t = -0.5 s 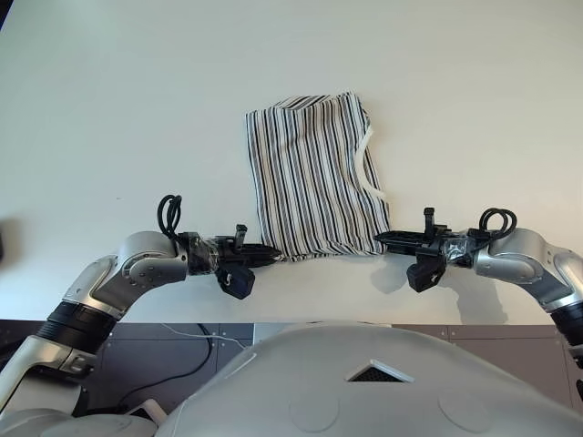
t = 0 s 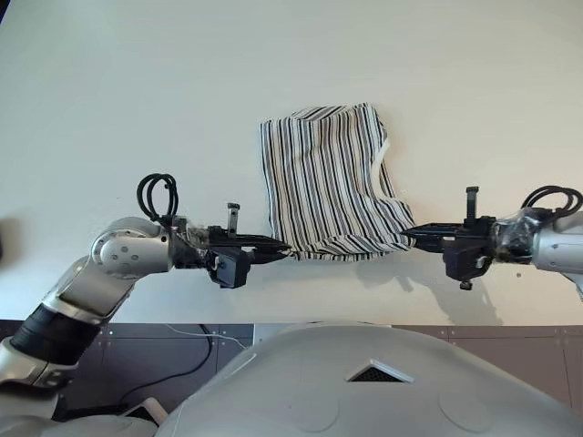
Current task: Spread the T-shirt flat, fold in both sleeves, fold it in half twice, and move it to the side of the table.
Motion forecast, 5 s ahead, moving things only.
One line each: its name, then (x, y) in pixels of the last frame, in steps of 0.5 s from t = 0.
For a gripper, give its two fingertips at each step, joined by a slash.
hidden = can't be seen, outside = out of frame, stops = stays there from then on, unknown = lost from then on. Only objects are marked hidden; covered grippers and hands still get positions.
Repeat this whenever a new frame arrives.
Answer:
striped T-shirt: (331, 185) (332, 181) (334, 178) (335, 174) (437, 159) (539, 145) (576, 138) (572, 136) stops
left gripper: (291, 247)/(289, 254) (284, 206)/(285, 216) (276, 166)/(281, 178) (269, 126)/(278, 139) (247, 83)/(259, 97) (226, 40)/(241, 55) (218, 39)/(235, 49) (227, 79)/(245, 81) (246, 98)/(262, 99) (249, 86)/(265, 87) (252, 74)/(269, 75)
right gripper: (400, 232)/(408, 242) (390, 187)/(394, 199) (380, 141)/(380, 156) (371, 96)/(366, 113) (452, 118)/(453, 127) (534, 140)/(540, 140) (529, 112)/(529, 109) (452, 72)/(436, 73) (425, 96)/(411, 96) (433, 96)/(419, 95) (442, 96)/(427, 95)

